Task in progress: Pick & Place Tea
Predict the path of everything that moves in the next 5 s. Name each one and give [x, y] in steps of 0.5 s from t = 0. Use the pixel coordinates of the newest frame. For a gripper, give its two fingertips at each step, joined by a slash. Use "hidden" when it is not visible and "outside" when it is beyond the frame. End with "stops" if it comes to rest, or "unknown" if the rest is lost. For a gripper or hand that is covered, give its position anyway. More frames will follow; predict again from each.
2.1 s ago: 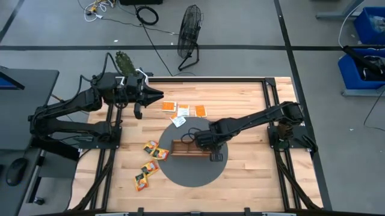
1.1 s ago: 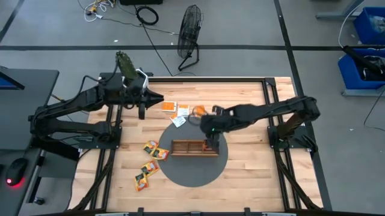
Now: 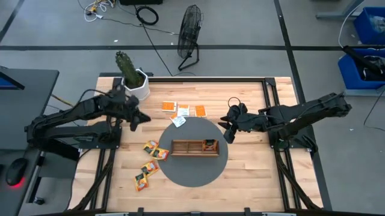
yellow and orange tea packet: [150, 146] [150, 146] [150, 146] [150, 146] [151, 146] [151, 146] [153, 146] [155, 144] [160, 142] [166, 142] [171, 140]
robot's left gripper: [150, 120]/[151, 121] [146, 135]/[147, 135] [139, 147]/[141, 147] [137, 150]/[145, 148] [141, 148]/[148, 146] [142, 149]/[147, 147] [143, 149]/[148, 147] [149, 148]/[152, 146] [155, 145]/[155, 145] [162, 143]/[162, 143] [163, 141]/[163, 141]
robot's right gripper: [218, 123]/[220, 119] [219, 124]/[221, 120] [219, 124]/[221, 119] [219, 123]/[221, 118] [219, 121]/[221, 117] [218, 120]/[220, 115] [218, 119]/[220, 115] [218, 119]/[220, 114] [218, 119]/[220, 114] [209, 120]/[210, 116] [207, 118]/[208, 115]

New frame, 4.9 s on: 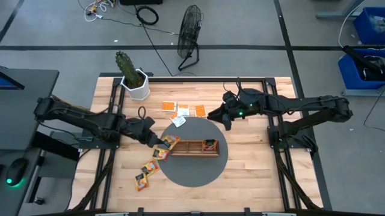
yellow and orange tea packet: [170, 142] [175, 132] [184, 130] [190, 129] [191, 128] [192, 125] [197, 107] [205, 80] [206, 73] [203, 73] [200, 76]
robot's left gripper: [163, 142]/[163, 142] [164, 129]/[164, 129] [176, 129]/[176, 129] [183, 127]/[183, 127] [183, 125]/[183, 125] [183, 125]/[183, 125] [182, 107]/[183, 109] [183, 72]/[183, 77] [193, 73]/[193, 79] [197, 72]/[197, 78] [198, 75]/[198, 75]
robot's right gripper: [207, 118]/[208, 115] [201, 120]/[201, 118] [194, 124]/[195, 120] [193, 127]/[195, 122] [193, 127]/[195, 122] [194, 125]/[194, 125] [200, 106]/[200, 106] [211, 80]/[211, 80] [211, 76]/[211, 76] [208, 76]/[208, 76] [207, 76]/[207, 76]

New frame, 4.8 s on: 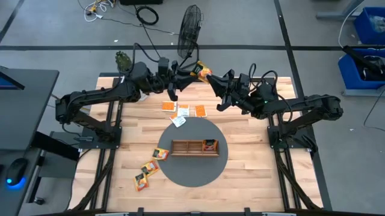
yellow and orange tea packet: [202, 72] [197, 83] [193, 94] [190, 104] [187, 111] [185, 114] [184, 114] [184, 114] [186, 114] [187, 113] [185, 120]
robot's left gripper: [197, 73]/[197, 76] [196, 75]/[196, 75] [188, 89]/[188, 89] [184, 106]/[184, 106] [180, 113]/[180, 113] [179, 114]/[179, 114] [179, 114]/[179, 114] [180, 115]/[180, 115] [181, 115]/[181, 115] [179, 105]/[179, 108] [160, 101]/[160, 104]
robot's right gripper: [207, 76]/[207, 76] [207, 79]/[207, 77] [214, 91]/[216, 85] [201, 99]/[202, 92] [189, 111]/[189, 105] [185, 116]/[186, 109] [186, 114]/[186, 110] [186, 114]/[186, 110] [186, 113]/[186, 113] [189, 109]/[189, 109] [187, 114]/[187, 114]

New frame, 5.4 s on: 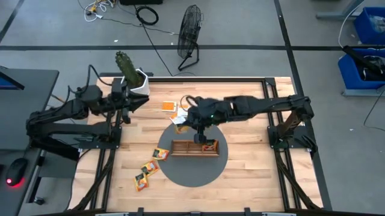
yellow and orange tea packet: [182, 127] [191, 134] [197, 142] [197, 144] stops
robot's left gripper: [149, 96]/[149, 99] [149, 97]/[149, 100] [149, 97]/[149, 100] [149, 98]/[149, 100] [149, 98]/[149, 100] [149, 98]/[149, 101] [148, 113]/[148, 115] [150, 131]/[150, 133] [153, 145]/[152, 148] [155, 153]/[155, 156] [156, 153]/[155, 161]
robot's right gripper: [183, 123]/[183, 123] [191, 132]/[191, 132] [197, 139]/[197, 139] [194, 141]/[194, 141] [196, 142]/[196, 142] [196, 144]/[197, 140] [196, 136]/[198, 131] [200, 127]/[202, 122] [204, 131]/[206, 126] [206, 131]/[208, 126] [207, 132]/[209, 127]

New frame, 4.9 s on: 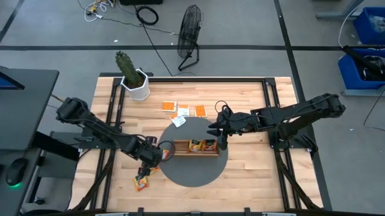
yellow and orange tea packet: [161, 154] [161, 154] [160, 153] [159, 153] hidden [168, 135] [176, 128] [184, 121] [189, 115] [192, 110] [194, 106]
robot's left gripper: [156, 155]/[154, 162] [155, 153]/[154, 161] [154, 157]/[154, 159] [153, 156]/[153, 156] [151, 148]/[151, 148] [159, 132]/[159, 132] [168, 122]/[168, 122] [176, 119]/[176, 119] [178, 119]/[178, 119] [181, 118]/[181, 118] [177, 113]/[178, 116]
robot's right gripper: [207, 132]/[208, 127] [208, 133]/[209, 128] [208, 133]/[209, 128] [208, 133]/[209, 128] [205, 135]/[206, 131] [199, 132]/[199, 129] [199, 119]/[199, 120] [197, 116]/[198, 119] [194, 116]/[195, 120] [195, 120]/[195, 120] [197, 114]/[197, 114]

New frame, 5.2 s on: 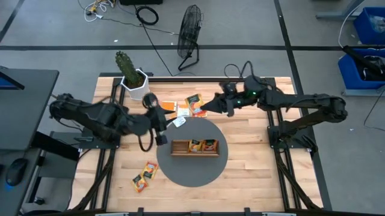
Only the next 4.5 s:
yellow and orange tea packet: [196, 104] [199, 100] [200, 99] [199, 99] [198, 103] [196, 107] [198, 109] [200, 111] [201, 116] [197, 130]
robot's left gripper: [174, 111]/[176, 116] [179, 100]/[181, 107] [192, 97]/[194, 105] [198, 102]/[199, 105] [195, 107]/[196, 108] [194, 110]/[194, 111] [195, 112]/[195, 113] [194, 112]/[195, 114] [182, 110]/[184, 116] [175, 100]/[176, 106]
robot's right gripper: [200, 108]/[200, 108] [203, 106]/[203, 106] [204, 102]/[204, 102] [203, 105]/[203, 105] [206, 107]/[206, 105] [206, 106]/[208, 98] [196, 114]/[196, 105] [196, 110]/[196, 109] [201, 114]/[201, 114] [195, 130]/[195, 130]

